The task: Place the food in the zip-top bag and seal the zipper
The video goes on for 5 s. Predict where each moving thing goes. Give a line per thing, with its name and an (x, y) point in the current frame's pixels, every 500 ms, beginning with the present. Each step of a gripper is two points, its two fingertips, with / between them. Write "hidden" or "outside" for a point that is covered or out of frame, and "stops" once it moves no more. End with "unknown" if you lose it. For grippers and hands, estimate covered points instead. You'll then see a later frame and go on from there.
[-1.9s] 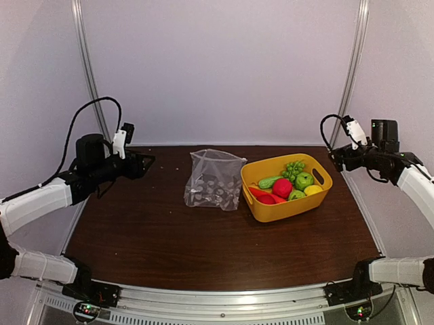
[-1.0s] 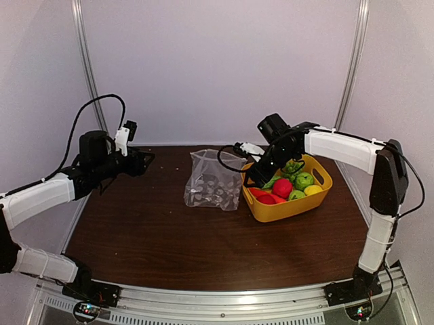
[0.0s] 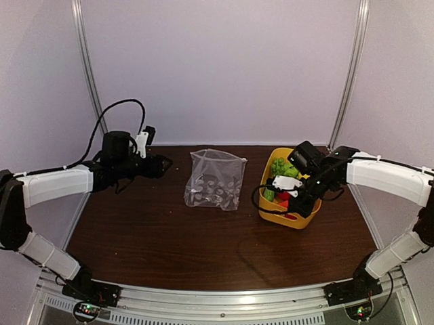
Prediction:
yellow plastic basket: (291, 188) (295, 190) (299, 193) stops
clear dotted zip-top bag: (214, 180) (216, 181) (217, 183) (212, 175) (209, 165) (206, 162) (202, 162) (199, 164) (205, 174) (212, 180) (215, 183)
red apple: (285, 192) (290, 193) (294, 194) stops
green grape bunch: (279, 169) (282, 172) (285, 175) stops
light green cucumber: (270, 192) (274, 194) (277, 195) stops
orange carrot with green leaves: (290, 203) (297, 204) (303, 206) stops
dark red vegetable: (294, 213) (299, 214) (305, 216) stops
robot's left gripper: (158, 160)/(172, 163) (187, 173)/(202, 168) (204, 181)/(204, 181) (200, 178)/(200, 178) (190, 183)/(190, 183) (188, 181)/(188, 181) (188, 179)/(188, 179) (189, 179)/(189, 179) (169, 174)/(185, 187) (163, 125)/(181, 135) (174, 156)/(189, 169)
robot's right gripper: (290, 210)/(290, 210) (300, 219)/(305, 205) (289, 197)/(295, 181) (269, 149)/(280, 144) (252, 158)/(259, 157) (244, 147)/(246, 147) (238, 136)/(240, 136) (226, 143)/(228, 143) (239, 145)/(239, 145) (235, 159)/(235, 159) (235, 166)/(235, 166)

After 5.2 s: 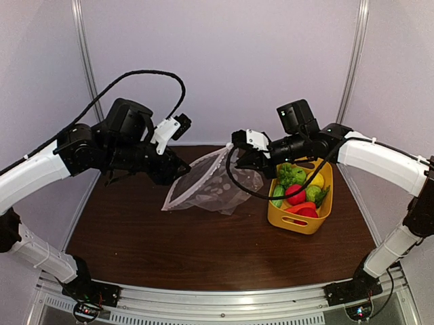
clear dotted zip-top bag: (215, 184) (205, 167) (190, 155) (207, 170) (213, 167) (219, 165) (227, 161) (221, 170) (216, 174) (213, 172) (212, 172)
red apple: (295, 194) (295, 194) (295, 194) (295, 195) (297, 193) (278, 176) (241, 153) (229, 161) (197, 193) (194, 193) (193, 193)
robot's left gripper: (177, 158)/(189, 169) (181, 156)/(181, 157) (178, 145)/(178, 145) (202, 167)/(202, 167) (206, 166)/(206, 166) (211, 165)/(211, 165) (224, 159)/(224, 159) (222, 149)/(223, 149) (220, 156)/(220, 156) (219, 160)/(219, 160) (215, 161)/(215, 161)
robot's right gripper: (235, 166)/(235, 166) (238, 166)/(240, 153) (280, 150)/(292, 140) (291, 189)/(304, 178) (293, 198)/(303, 190) (288, 166)/(296, 156) (243, 159)/(246, 145) (239, 162)/(247, 150) (247, 145)/(258, 128) (291, 170)/(304, 161) (281, 174)/(293, 168)

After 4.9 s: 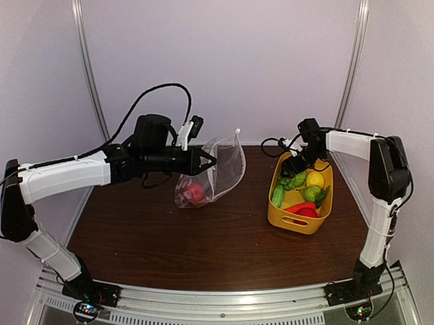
clear dotted zip-top bag: (212, 172) (212, 172) (214, 175) (213, 174) (211, 181) (209, 182) stops
red apple: (193, 193) (193, 193) (194, 192) (192, 191) (188, 197) (184, 199) stops
green grape bunch: (286, 178) (288, 177) (266, 144) (242, 151) (214, 193) (205, 207) stops
green apple: (297, 177) (297, 177) (296, 177) (296, 177) (296, 177) (296, 177) (296, 177) (296, 175) (298, 166) (255, 164) (220, 177)
robot's right gripper: (282, 175)/(295, 168) (287, 171)/(288, 171) (276, 134)/(276, 133) (241, 137)/(241, 137) (228, 165)/(232, 156) (270, 138)/(279, 129) (286, 173)/(302, 163) (290, 181)/(307, 172) (293, 175)/(305, 169) (263, 168)/(269, 153) (232, 187)/(239, 168)

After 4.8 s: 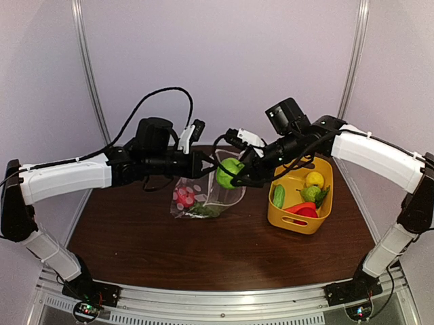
red apple: (184, 197) (182, 198) (182, 198) (182, 198) (182, 198) (182, 198) (182, 198) (182, 198) (182, 201) (185, 213) (184, 214)
green grape bunch: (203, 209) (203, 210) (203, 210) (203, 210) (203, 210) (203, 210) (203, 210) (203, 210) (204, 210) (210, 213) (210, 215)
green apple: (231, 173) (198, 185) (195, 185) (195, 185) (195, 185) (195, 185) (196, 185) (195, 186) (194, 187) (191, 195) (189, 196)
green pear: (311, 194) (311, 194) (311, 194) (310, 194) (309, 194) (313, 172) (265, 161) (236, 170) (232, 172) (230, 183) (212, 193)
robot's right gripper: (234, 183)/(238, 166) (239, 174)/(249, 151) (301, 168)/(313, 155) (310, 198)/(319, 185) (306, 200)/(317, 186) (311, 184)/(321, 173) (273, 168)/(277, 156) (235, 181)/(238, 170) (235, 179)/(243, 170) (225, 177)/(236, 167) (266, 150)/(276, 141)

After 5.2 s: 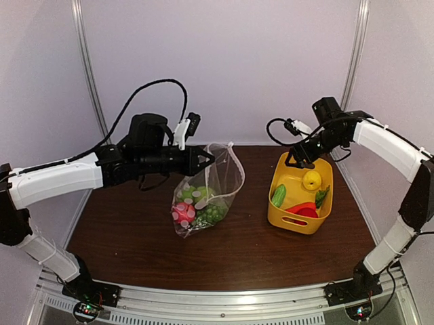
round yellow fruit: (312, 180) (312, 180) (310, 173) (291, 158) (235, 153) (223, 180) (213, 195) stops
light green cucumber: (279, 196) (279, 196) (279, 196) (279, 196) (279, 196) (279, 196) (279, 196) (279, 196) (279, 196) (279, 195) (283, 169)
robot's right gripper: (286, 164)/(298, 155) (302, 180)/(318, 169) (304, 184)/(317, 176) (298, 160)/(310, 153) (238, 160)/(242, 151) (227, 178)/(236, 168) (232, 166)/(243, 152) (289, 168)/(300, 164) (281, 185)/(293, 188) (274, 192)/(283, 196) (289, 167)/(294, 171)

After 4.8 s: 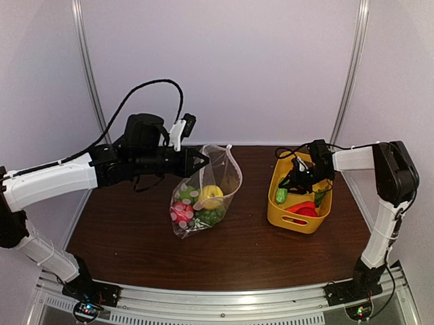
clear dotted zip-top bag: (205, 190) (205, 190) (206, 190) (207, 191) (194, 194) (196, 197) (197, 197) (203, 190) (229, 166) (205, 183) (202, 184)
red apple: (182, 213) (182, 213) (182, 213) (187, 215) (180, 223) (179, 223) (179, 223) (187, 217) hidden (187, 209) (187, 210)
green grape bunch: (208, 216) (209, 216) (210, 216) (214, 214) (205, 217) (204, 220) (205, 221) (211, 215) (234, 196) (215, 208) (213, 210)
green apple: (186, 196) (186, 196) (187, 196) (190, 196) (172, 204) (173, 205) (174, 205) (182, 200) (242, 178) (188, 190) (183, 192)
green pear: (201, 198) (201, 198) (202, 198) (205, 197) (190, 200) (190, 202) (192, 202) hidden hidden hidden hidden
round yellow fruit: (211, 196) (212, 197) (212, 197) (214, 194) (202, 193) (202, 197) (205, 199) (202, 196) (224, 181) (202, 198) (200, 199)
light green cucumber: (282, 191) (284, 134) (231, 145) (221, 158) (213, 166) (203, 179) (198, 184) (197, 183) (230, 166) (195, 182) (192, 183)
robot's left gripper: (208, 161)/(208, 161) (210, 161)/(210, 161) (212, 160)/(212, 160) (211, 154)/(211, 154) (203, 149)/(203, 149) (206, 155)/(206, 155) (203, 157)/(203, 157) (201, 156)/(201, 156) (204, 143)/(204, 143) (210, 153)/(210, 153) (207, 157)/(207, 157)
robot's right gripper: (281, 187)/(286, 190) (285, 133)/(289, 134) (234, 143)/(236, 139) (221, 160)/(224, 154) (211, 167)/(216, 162) (204, 171)/(215, 164) (224, 154)/(238, 146) (230, 166)/(230, 166) (236, 146)/(237, 145) (273, 158)/(282, 151) (298, 208)/(304, 196)

